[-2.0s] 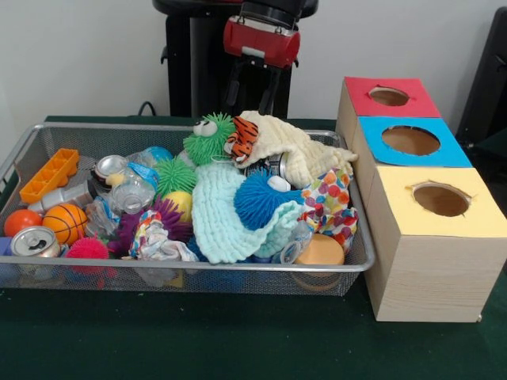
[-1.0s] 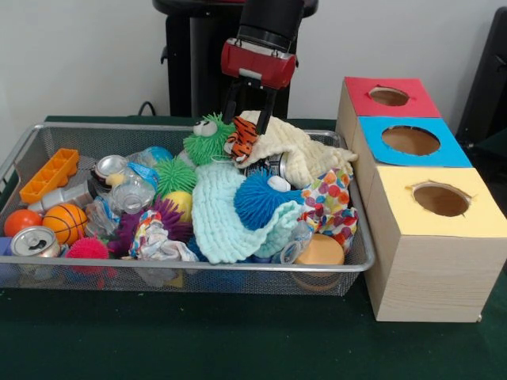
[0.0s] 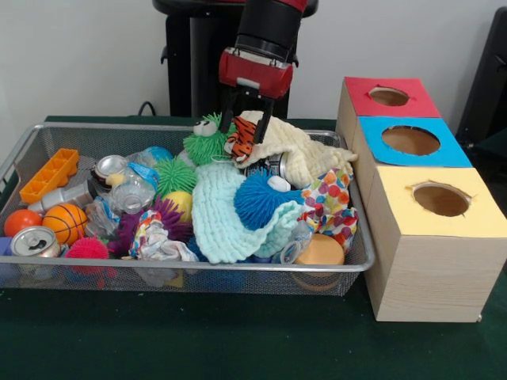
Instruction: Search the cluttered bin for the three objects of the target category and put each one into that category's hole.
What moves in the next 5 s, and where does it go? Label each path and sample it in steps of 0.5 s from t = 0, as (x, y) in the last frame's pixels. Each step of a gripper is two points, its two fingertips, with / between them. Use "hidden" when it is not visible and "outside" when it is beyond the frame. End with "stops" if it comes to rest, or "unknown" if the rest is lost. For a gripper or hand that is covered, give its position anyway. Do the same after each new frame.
orange striped plush tiger: (242, 139) (241, 139) (238, 139) (241, 140) (252, 141) (256, 140) (268, 136) (276, 128) (287, 108) (301, 92) (318, 81)
green spiky ball with eyes: (210, 140) (209, 140) (208, 140) (210, 141) (216, 142) (218, 143) (221, 143) stops
gripper: (248, 138)/(223, 130) (235, 144)/(211, 136) (229, 144)/(205, 136) (241, 148)/(216, 141) (256, 153)/(231, 147) (257, 153)/(236, 148) (256, 150)/(256, 150) (265, 143)/(265, 143) (279, 118)/(279, 118) (291, 101)/(291, 101) (308, 87)/(308, 87)

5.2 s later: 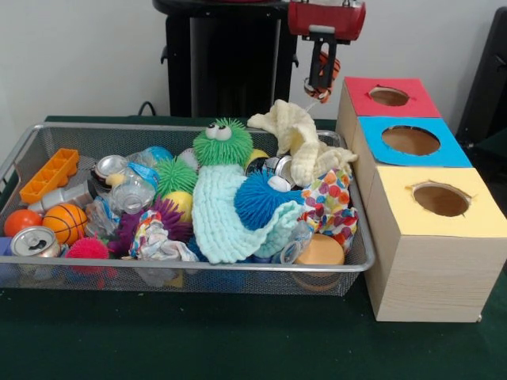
orange striped plush tiger: (323, 78) (340, 76) (352, 76) (367, 77) (374, 79) (381, 84) (389, 86) (393, 86) stops
gripper: (316, 85)/(316, 85) (334, 84)/(334, 84) (344, 84)/(344, 84) (359, 83)/(359, 83) (365, 89)/(365, 89) (370, 95)/(370, 95) (379, 97)/(379, 97) (399, 97)/(376, 94) (407, 96)/(381, 93) (405, 95)/(382, 92) (390, 94)/(390, 94)

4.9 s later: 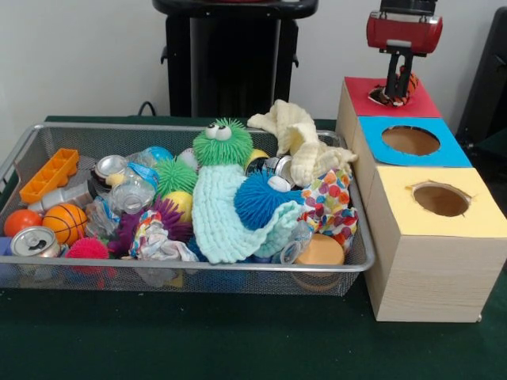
orange striped plush tiger: (396, 88) (389, 87) (386, 89) (384, 89) (385, 88) (381, 88) stops
gripper: (391, 94)/(391, 94) (384, 95)/(384, 95) (363, 104)/(363, 104) (357, 107)/(357, 107) (358, 106)/(358, 106) (374, 103)/(352, 100) (384, 99)/(358, 95) (383, 92)/(365, 90) (372, 89)/(372, 89) (368, 91)/(368, 91) (361, 98)/(361, 98)

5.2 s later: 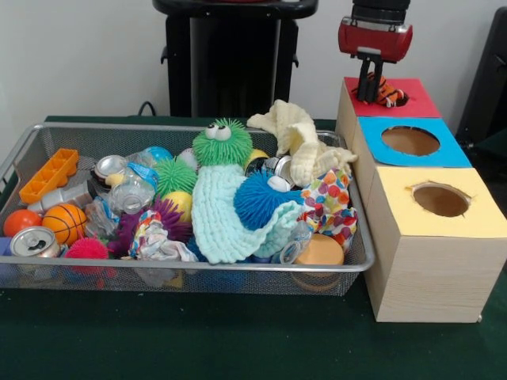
orange striped plush tiger: (381, 91) (384, 92) (389, 93) (392, 94) (392, 92) (393, 80) (392, 76) (391, 82) (390, 87) stops
gripper: (362, 99)/(362, 99) (367, 100)/(367, 100) (380, 106)/(380, 106) (385, 107)/(385, 107) (391, 105)/(391, 105) (405, 76)/(405, 76) (393, 67)/(393, 67) (391, 65)/(391, 65) (393, 64)/(393, 64) (390, 64)/(390, 64) (372, 78)/(372, 78)

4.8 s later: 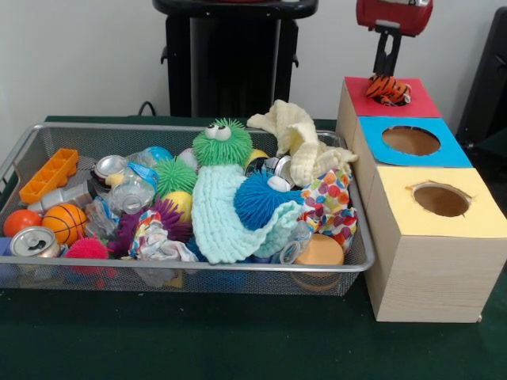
gripper: (378, 73)/(378, 73) (366, 91)/(366, 91) (371, 97)/(371, 97) (372, 96)/(372, 96) (378, 92)/(378, 92) (378, 89)/(378, 89) (379, 89)/(379, 89) (377, 84)/(377, 84) (360, 73)/(360, 73) (332, 61)/(332, 61) (333, 52)/(333, 52)

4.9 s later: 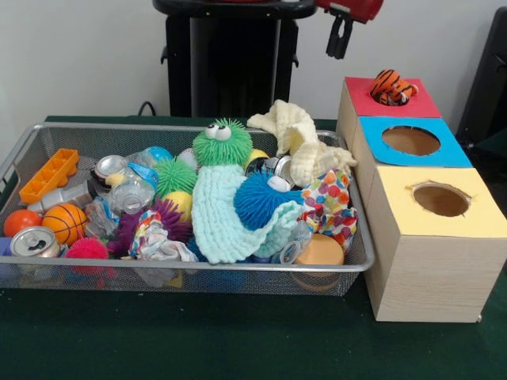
orange striped plush tiger: (393, 88) (393, 88) (393, 88) (393, 88) (393, 88) (393, 88) (392, 93) (390, 99) (390, 101) (390, 99) hidden
gripper: (330, 54)/(330, 54) (342, 50)/(342, 50) (356, 49)/(356, 49) (369, 51)/(369, 51) (390, 52)/(390, 52) (396, 55)/(396, 55) (388, 74)/(388, 74) (384, 89)/(384, 89) (385, 94)/(385, 94) (387, 89)/(387, 89) (371, 104)/(371, 104)

